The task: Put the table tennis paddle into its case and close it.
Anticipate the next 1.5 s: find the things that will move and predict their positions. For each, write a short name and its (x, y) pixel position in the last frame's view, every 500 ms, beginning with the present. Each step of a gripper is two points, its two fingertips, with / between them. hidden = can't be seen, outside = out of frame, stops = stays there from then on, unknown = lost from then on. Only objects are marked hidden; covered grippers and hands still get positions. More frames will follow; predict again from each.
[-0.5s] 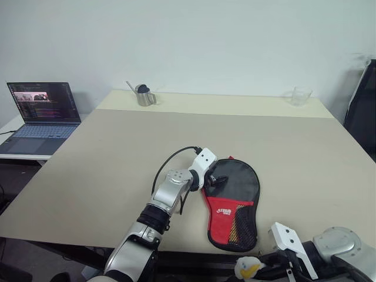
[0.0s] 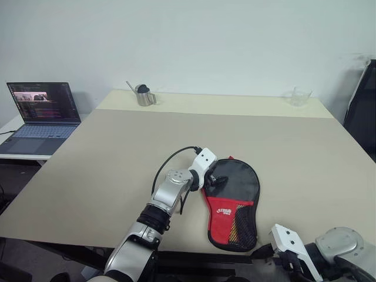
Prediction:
left gripper: (224, 176)/(228, 178) (222, 175)/(227, 178) (183, 155)/(190, 168) (155, 157)/(161, 173)
right gripper: (250, 257)/(253, 281) (264, 204)/(266, 234) (280, 170)/(278, 195) (281, 157)/(279, 181)

